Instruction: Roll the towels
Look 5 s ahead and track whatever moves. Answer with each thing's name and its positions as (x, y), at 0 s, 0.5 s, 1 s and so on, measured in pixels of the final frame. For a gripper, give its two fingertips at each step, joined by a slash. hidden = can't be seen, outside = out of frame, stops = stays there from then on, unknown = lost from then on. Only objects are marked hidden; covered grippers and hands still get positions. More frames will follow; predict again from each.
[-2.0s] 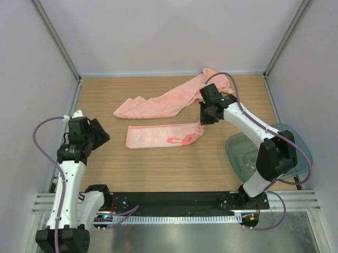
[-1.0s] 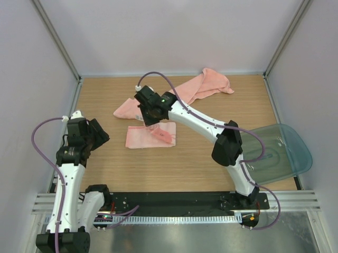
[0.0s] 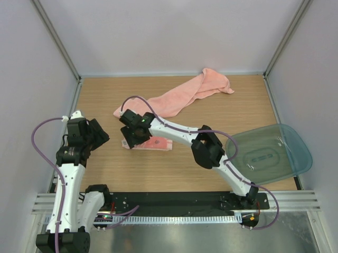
small pink fish-print towel: (148, 138) (148, 138) (148, 138) (151, 140) (158, 146) (163, 149) (163, 149) (163, 149) (159, 150) stops
robot's left gripper: (97, 141)/(107, 135) (97, 141)/(107, 135) (97, 142)/(107, 135) (101, 142)/(109, 136) (135, 138)/(143, 136) (147, 145)/(155, 144) (151, 148)/(153, 148) (148, 145)/(148, 145) (141, 143)/(143, 142) (137, 137)/(140, 136) (144, 152)/(144, 152)
robot's right gripper: (131, 147)/(140, 143) (134, 138)/(149, 133) (170, 144)/(179, 145) (170, 148)/(172, 148) (182, 156)/(184, 156) (185, 158)/(187, 158) (185, 158)/(187, 158) (185, 158)/(187, 158) (180, 158)/(189, 158) (184, 157)/(189, 157) (172, 158)/(172, 158)

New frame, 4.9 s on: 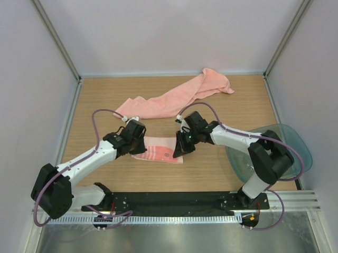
robot's left gripper: (144, 150)/(144, 150) (142, 156)/(142, 156) (141, 154)/(141, 154) (144, 140)/(146, 139) (141, 152)/(142, 151) (138, 147)/(139, 147) (136, 127)/(140, 126) (136, 134)/(152, 133) (162, 159)/(175, 165) (171, 166)/(183, 172) (172, 165)/(181, 170)
robot's right gripper: (174, 156)/(174, 156) (173, 162)/(173, 162) (171, 163)/(172, 163) (162, 140)/(164, 140) (169, 147)/(170, 147) (170, 151)/(171, 151) (166, 127)/(173, 128) (180, 127)/(194, 127) (194, 134)/(211, 135) (199, 137)/(215, 138) (198, 140)/(214, 141)

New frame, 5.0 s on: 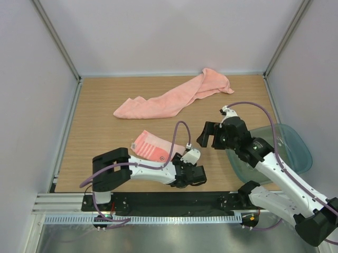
small pink fish-print towel: (158, 151) (157, 150) (154, 149) (156, 150) (158, 151) (161, 152) (165, 154) (158, 151) (155, 150) (153, 147) (151, 146)
robot's left gripper: (172, 165)/(181, 171) (172, 165)/(173, 166) (168, 167)/(168, 167) (171, 166)/(171, 166) (171, 166)/(171, 166) (176, 169)/(176, 169) (182, 169)/(182, 169) (171, 165)/(171, 165) (167, 165)/(167, 165) (165, 157)/(165, 157) (156, 156)/(157, 155)
robot's right gripper: (198, 140)/(215, 141) (195, 140)/(212, 141) (180, 151)/(195, 155) (173, 154)/(184, 157) (177, 152)/(177, 152) (183, 145)/(197, 147) (193, 133)/(208, 135) (185, 144)/(196, 145) (177, 151)/(182, 150) (173, 151)/(179, 150) (172, 149)/(177, 148)

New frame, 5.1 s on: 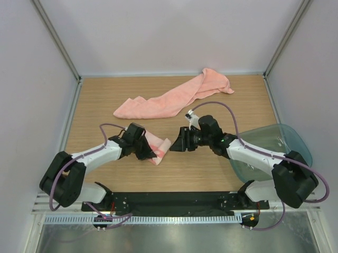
robot's left gripper: (155, 156)/(155, 156) (157, 156)/(157, 156) (157, 156)/(157, 156) (157, 156)/(157, 156) (156, 157)/(157, 156) (156, 157)/(156, 157) (156, 158)/(157, 158) (155, 160)/(158, 158) (143, 157)/(147, 156) (164, 159)/(173, 163) (165, 163)/(175, 169)
robot's right gripper: (170, 149)/(175, 148) (158, 148)/(162, 148) (160, 142)/(163, 143) (165, 137)/(168, 137) (181, 128)/(186, 129) (168, 153)/(176, 155) (161, 149)/(165, 151) (162, 151)/(164, 151) (165, 152)/(167, 152) (168, 153)/(170, 153) (169, 154)/(171, 155)

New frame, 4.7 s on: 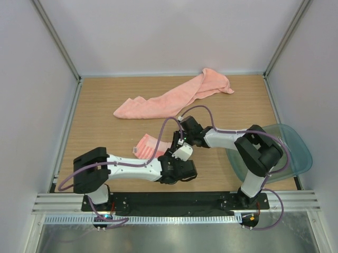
small pink fish-print towel: (155, 150) (155, 150) (155, 150) (157, 151) (159, 155) (157, 157) (152, 157) (149, 157) (148, 157) stops
robot's left gripper: (164, 162)/(173, 168) (163, 165)/(173, 171) (163, 164)/(167, 166) (165, 167)/(167, 168) (166, 169)/(168, 170) (165, 167)/(167, 168) (161, 166)/(163, 166) (158, 166)/(159, 165) (160, 166)/(161, 165) (156, 166)/(157, 165) (150, 167)/(154, 163)
robot's right gripper: (169, 154)/(171, 155) (169, 154)/(171, 155) (169, 155)/(171, 155) (170, 156)/(174, 156) (179, 148)/(185, 150) (188, 139)/(195, 141) (187, 142)/(194, 143) (170, 149)/(177, 150) (163, 155)/(171, 156) (158, 153)/(163, 154) (158, 153)/(162, 154)

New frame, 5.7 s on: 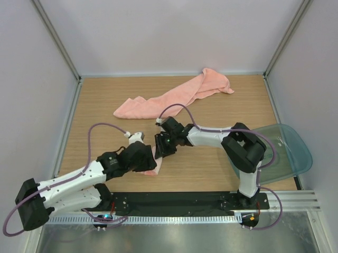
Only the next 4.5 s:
small pink fish-print towel: (145, 159) (145, 160) (145, 161) (147, 162) (157, 159) (161, 158) (158, 160) (154, 164) stops
robot's left gripper: (146, 165)/(156, 164) (154, 166)/(166, 169) (154, 165)/(166, 170) (154, 170)/(160, 173) (159, 169)/(162, 170) (172, 166)/(175, 167) (165, 170)/(168, 170) (159, 171)/(161, 170) stops
robot's right gripper: (156, 158)/(160, 157) (155, 159)/(160, 158) (155, 159)/(160, 158) (155, 159)/(161, 159) (164, 159)/(168, 159) (182, 157)/(192, 158) (187, 144)/(200, 146) (179, 152)/(190, 154) (165, 157)/(174, 160) (160, 161)/(162, 161)

